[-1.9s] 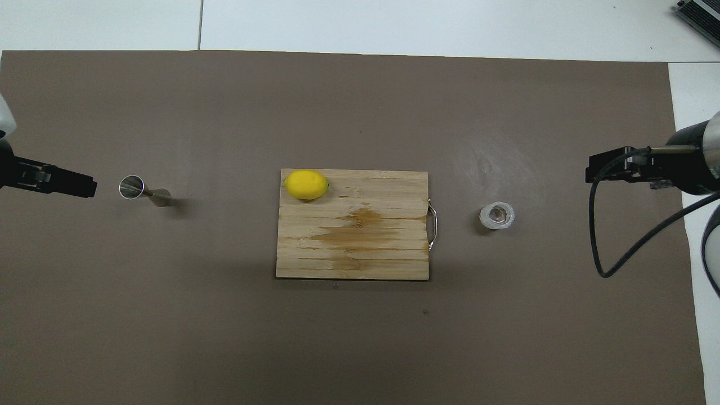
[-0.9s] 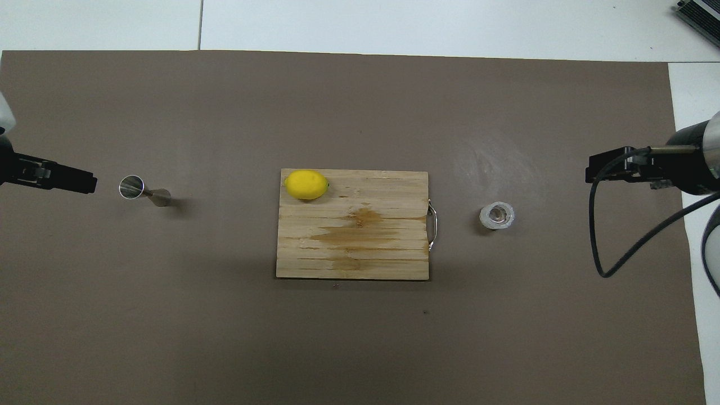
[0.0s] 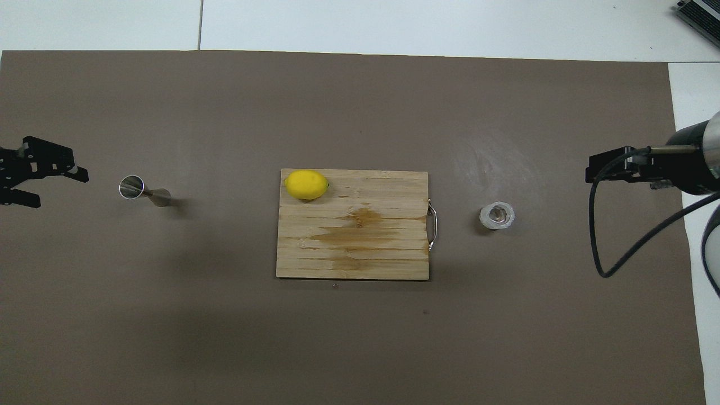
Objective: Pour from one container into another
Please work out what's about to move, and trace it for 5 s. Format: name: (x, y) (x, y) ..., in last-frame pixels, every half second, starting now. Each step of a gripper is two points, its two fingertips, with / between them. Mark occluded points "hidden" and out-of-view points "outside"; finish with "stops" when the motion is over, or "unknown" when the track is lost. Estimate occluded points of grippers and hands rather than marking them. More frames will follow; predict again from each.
robot's left gripper: (83, 176)/(37, 201) (92, 170)/(65, 211) (90, 164)/(80, 210) (103, 162)/(99, 205) (123, 162)/(121, 201) (127, 166)/(124, 206) (133, 169)/(131, 211) (135, 168)/(134, 210) (138, 166)/(138, 209) stops

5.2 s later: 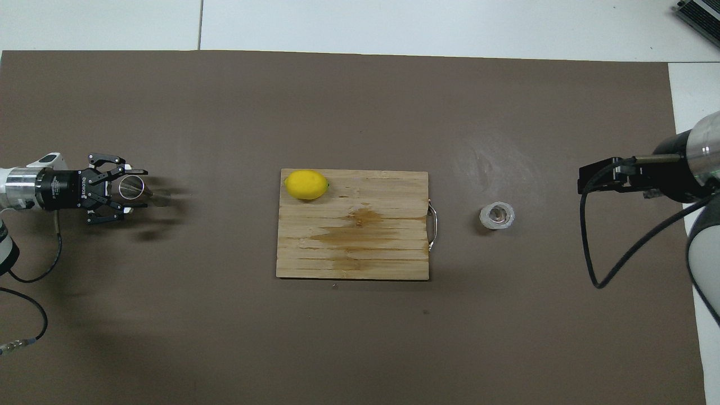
metal jigger: (144, 191) (143, 190) (141, 187) (148, 173) (164, 157) (201, 146) (266, 155) (318, 180) (346, 203) (352, 215) (358, 222)
robot's left gripper: (144, 173)/(144, 204) (146, 179)/(146, 198) (143, 176)/(143, 195) (154, 161)/(154, 181) (164, 143)/(164, 164) (206, 131)/(206, 153) (274, 137)/(276, 159) (328, 164)/(333, 185) (351, 192)/(357, 212) (357, 201)/(364, 221) (363, 208)/(369, 227)

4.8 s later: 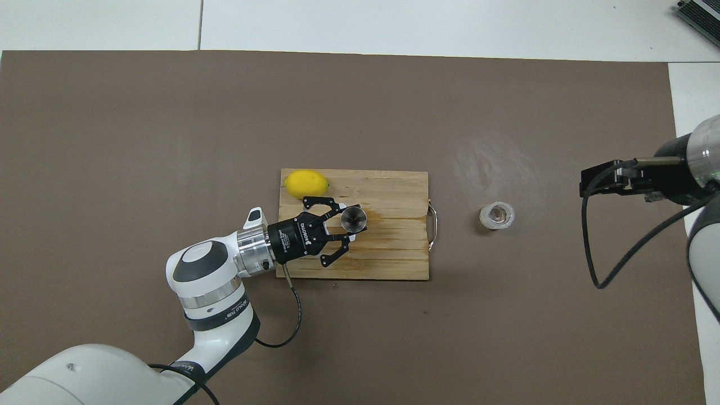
robot's left gripper: (359, 205)/(365, 224) (367, 213)/(373, 232) (367, 213)/(372, 232) (367, 214)/(372, 233) (366, 213)/(373, 237) (357, 205)/(370, 247) (352, 201)/(366, 242) (340, 199)/(354, 240) (322, 197)/(334, 239) (289, 191)/(295, 237) (249, 174)/(245, 224)
robot's right gripper: (646, 193)/(585, 189) (646, 193)/(585, 189) (646, 193)/(585, 189) (646, 193)/(585, 189) (646, 193)/(585, 189) (646, 193)/(585, 189) (645, 194)/(584, 190) (633, 189)/(574, 188) (624, 184)/(568, 195) (611, 181)/(563, 205) (584, 179)/(552, 214)

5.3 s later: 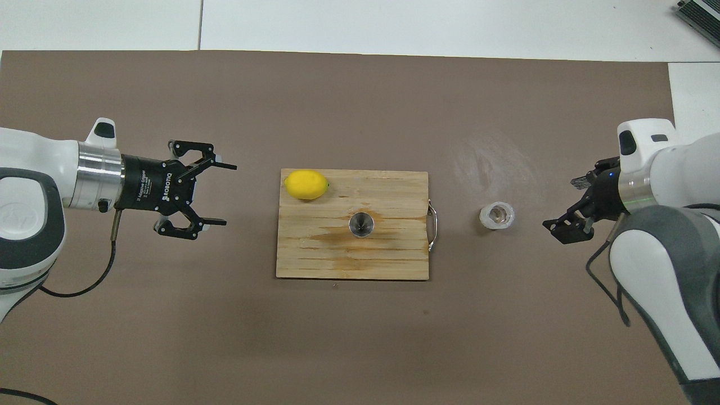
robot's left gripper: (233, 168)/(224, 218) (208, 169)/(190, 215) (183, 159)/(151, 198) (161, 155)/(115, 177) (144, 157)/(90, 160) (139, 160)/(84, 154) (135, 163)/(77, 163) (108, 149)/(44, 145) (100, 152)/(36, 146) (101, 157)/(37, 152) (98, 157)/(34, 152)
robot's right gripper: (573, 185)/(548, 224) (553, 191)/(541, 231) (538, 197)/(530, 236) (520, 196)/(514, 233) (508, 199)/(504, 236) (501, 201)/(497, 237) (499, 200)/(495, 237) (492, 199)/(488, 236) (491, 200)/(488, 233) (488, 205)/(486, 226) (490, 191)/(486, 213)

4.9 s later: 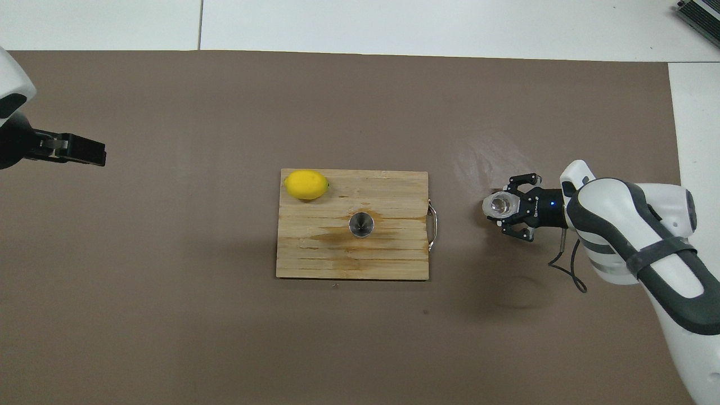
small clear glass: (501, 205) (478, 195) (443, 189) (420, 186) (400, 195) (388, 204) (384, 209) (380, 214) hidden hidden hidden
robot's right gripper: (492, 195)/(488, 217) (470, 185)/(466, 207) (436, 180)/(432, 203) (416, 175)/(412, 199) (399, 182)/(395, 207) (394, 191)/(391, 217) (392, 194)/(391, 220) (390, 196)/(390, 223) (386, 194)/(386, 221) stops

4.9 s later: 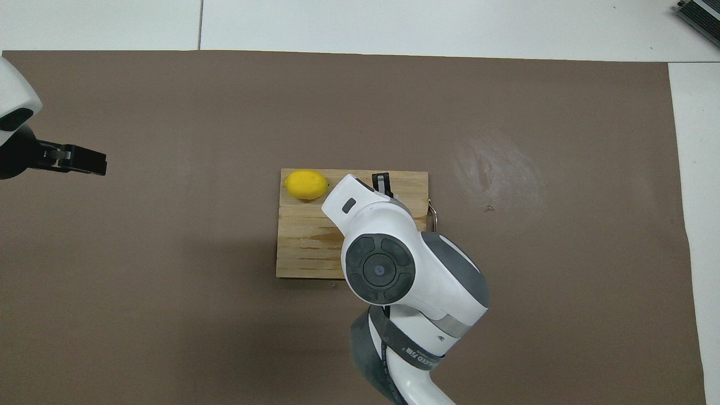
small clear glass: hidden (390, 209) (392, 212) (392, 213) (393, 215) (392, 215) (391, 216) hidden hidden hidden (425, 200)
robot's left gripper: (100, 167)/(38, 161) (97, 166)/(34, 161) (102, 167)/(39, 161) (97, 167)/(35, 162) (95, 168)/(32, 161) (80, 168)/(15, 158) (75, 170)/(10, 160) stops
robot's right gripper: (385, 191)/(387, 217) (391, 191)/(394, 217) (391, 194)/(395, 220) (393, 196)/(398, 222) (392, 198)/(396, 224) (392, 197)/(397, 223) (391, 198)/(394, 224) (388, 203)/(388, 230) (393, 199)/(391, 225) (406, 192)/(402, 219) (423, 188)/(418, 214)

